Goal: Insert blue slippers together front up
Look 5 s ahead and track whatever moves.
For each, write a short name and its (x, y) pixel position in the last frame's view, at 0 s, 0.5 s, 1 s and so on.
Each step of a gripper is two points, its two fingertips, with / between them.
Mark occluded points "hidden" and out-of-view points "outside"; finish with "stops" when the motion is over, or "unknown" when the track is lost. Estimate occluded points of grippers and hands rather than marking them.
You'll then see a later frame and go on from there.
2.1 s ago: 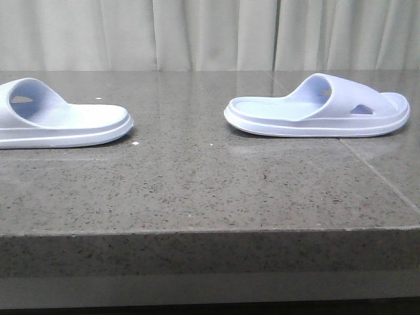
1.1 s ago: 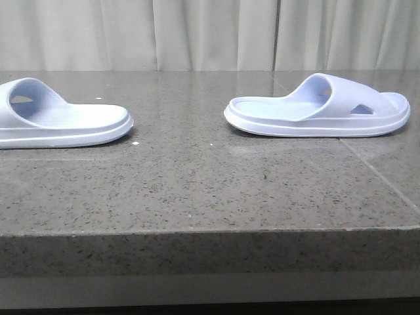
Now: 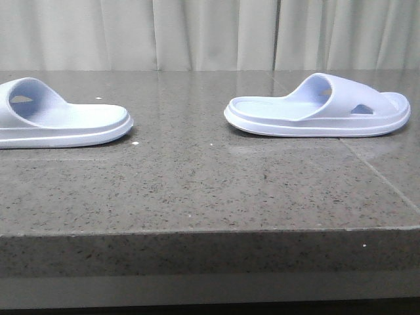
light blue slipper: (45, 118) (45, 118) (45, 118) (45, 118) (45, 118) (45, 118) (47, 118) (57, 116) (75, 112) (120, 109) (140, 110)
robot's left gripper: outside outside outside outside outside outside outside outside outside (41, 88)/(44, 84) (61, 90)/(64, 86)

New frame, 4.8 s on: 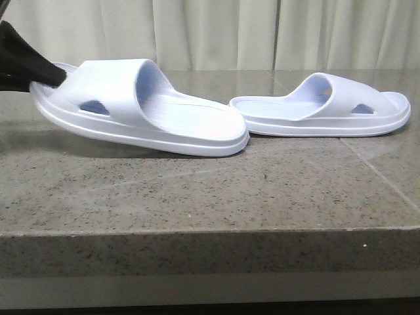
light blue slipper: (140, 110) (139, 110) (137, 112) (137, 112) (137, 112) (137, 112) (178, 114) (195, 118) (189, 123) (188, 124) (193, 124)
light blue slipper: (319, 110) (319, 110) (319, 110) (319, 110) (319, 110) (316, 108) (356, 69) (322, 77) (251, 96) (232, 97) (242, 94)
robot's left gripper: (61, 89)/(64, 85) (60, 90)/(63, 86) (59, 93)/(62, 89) (59, 93)/(62, 89) (59, 93)/(62, 89) (58, 93)/(61, 90) (88, 97)/(91, 93) (118, 109)/(121, 106) (118, 126)/(121, 123) (114, 128)/(118, 125) (120, 127)/(123, 124)
robot's right gripper: outside outside outside (418, 77)/outside (381, 104)/(399, 118) (369, 113)/(375, 118) outside (407, 62)/(412, 69) (287, 100)/(294, 105) (276, 102)/(283, 106) (298, 66)/(322, 81)

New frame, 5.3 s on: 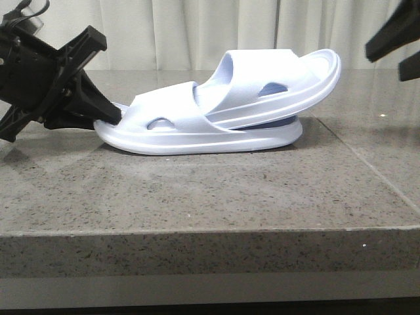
robot's left gripper: (121, 126)/(125, 123) (115, 127)/(127, 117) (74, 86)/(102, 73) outside outside outside outside outside outside outside outside
robot's right gripper: (363, 54)/(391, 73) (389, 59)/(419, 78) (403, 11)/outside outside outside outside outside outside outside outside outside

